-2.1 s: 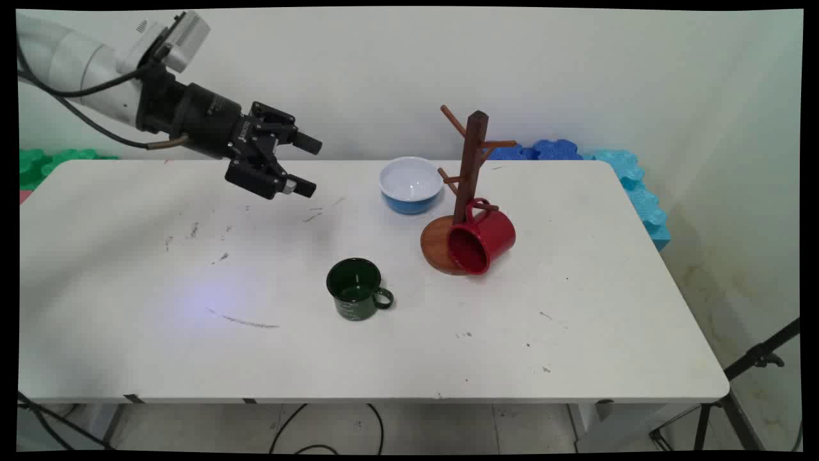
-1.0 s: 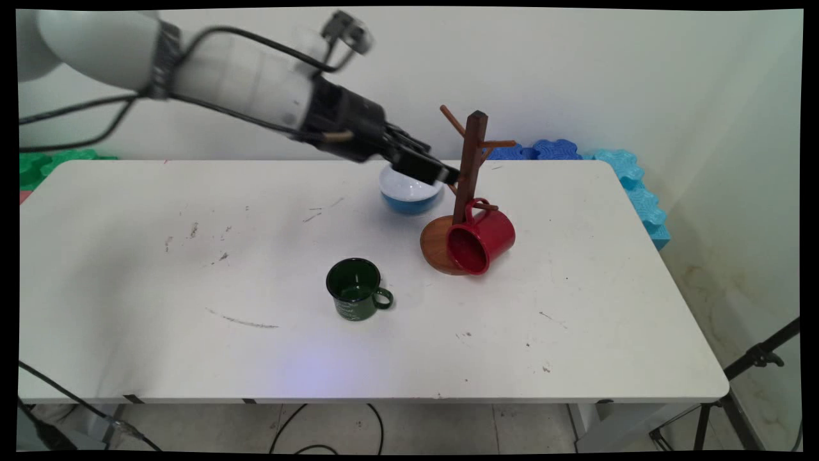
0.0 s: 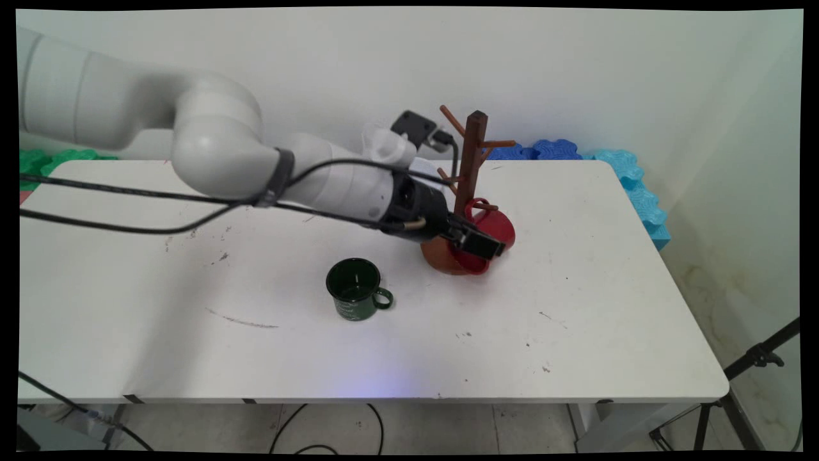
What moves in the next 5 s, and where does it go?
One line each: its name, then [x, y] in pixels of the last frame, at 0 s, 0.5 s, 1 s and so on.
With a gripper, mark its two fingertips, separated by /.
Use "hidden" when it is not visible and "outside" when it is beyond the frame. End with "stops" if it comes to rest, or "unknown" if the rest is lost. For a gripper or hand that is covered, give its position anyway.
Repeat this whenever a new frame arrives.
red mug: [481, 239] [481, 239] [481, 239] [481, 239] [481, 239] [486, 238] [491, 237] [497, 236] [502, 237] [511, 239] [505, 233]
robot gripper: [502, 248]/[471, 225] [506, 263]/[477, 239] [509, 272]/[480, 246] [514, 273]/[485, 247] [520, 272]/[491, 245] [519, 267]/[497, 246] [518, 261]/[503, 247] [516, 255]/[509, 248] [520, 256]/[513, 250] [530, 260]/[525, 253] [523, 256]/[519, 250]

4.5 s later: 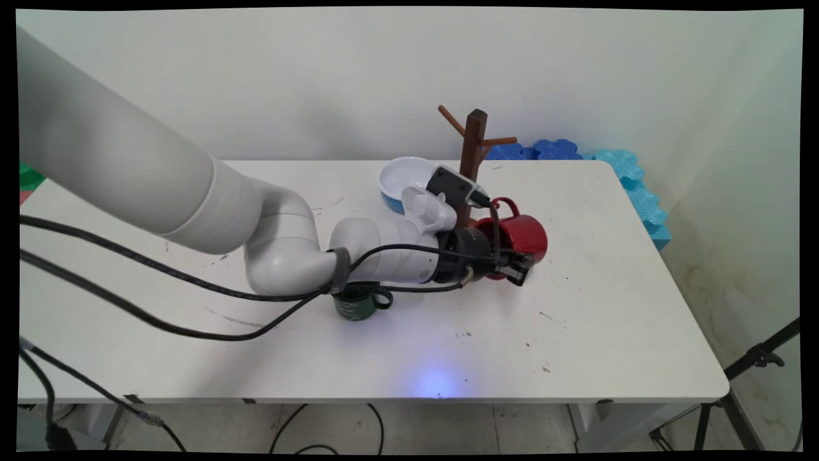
red mug: [512, 239] [505, 233] [498, 226] [481, 213] [449, 202] [408, 196] [367, 196] [340, 196] [346, 198] [352, 203] [352, 211]
robot gripper: [531, 260]/[526, 254] [523, 256]/[518, 250] [515, 252]/[511, 245] [496, 241]/[492, 234] [456, 235]/[454, 228] [410, 229]/[410, 223] [364, 226]/[365, 221] [334, 224]/[335, 219] [336, 222]/[337, 217] [342, 224]/[344, 219] [344, 232]/[345, 226]

